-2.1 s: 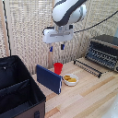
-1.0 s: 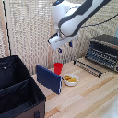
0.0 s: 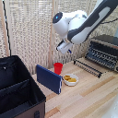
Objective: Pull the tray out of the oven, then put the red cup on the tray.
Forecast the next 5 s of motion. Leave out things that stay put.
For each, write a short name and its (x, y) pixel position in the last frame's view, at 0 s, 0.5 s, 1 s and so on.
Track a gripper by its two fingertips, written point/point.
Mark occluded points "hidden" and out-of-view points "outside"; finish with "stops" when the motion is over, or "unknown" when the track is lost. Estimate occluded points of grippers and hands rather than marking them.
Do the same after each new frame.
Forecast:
dark metal oven tray: (108, 52) (108, 52) (108, 52) (108, 52) (108, 52) (108, 52) (108, 52) (108, 52) (107, 52) (105, 53) (102, 54)
gripper: (79, 44)/(71, 51) (84, 44)/(78, 53) (89, 44)/(84, 53) (94, 44)/(90, 52) (97, 45)/(93, 54) (101, 49)/(96, 57) (105, 51)/(100, 58) (105, 53)/(102, 58) (104, 54)/(104, 55) (100, 56)/(99, 56) (93, 59)/(93, 59)

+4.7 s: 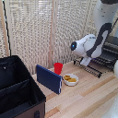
gripper: (97, 57)/(97, 58) (92, 59)/(92, 60) (91, 54)/(87, 61) (90, 48)/(85, 56) (91, 44)/(84, 51) (89, 44)/(81, 51) (84, 48)/(75, 54) (77, 53)/(68, 56) (71, 56)/(62, 58) (68, 60)/(59, 61) (70, 63)/(60, 63)

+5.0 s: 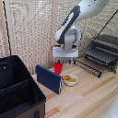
red cup: (58, 68) (59, 68) (59, 69) (59, 66) (58, 58) (59, 51) (68, 46) (78, 41) (88, 40) (97, 45) (98, 49)
gripper: (70, 63)/(60, 63) (72, 68)/(63, 68) (72, 69)/(63, 70) (67, 69)/(63, 70) (62, 63)/(62, 63) (62, 50)/(61, 50) (69, 43)/(69, 43) (81, 39)/(80, 39) (94, 41)/(93, 41) (105, 46)/(104, 46) (103, 50)/(103, 50)

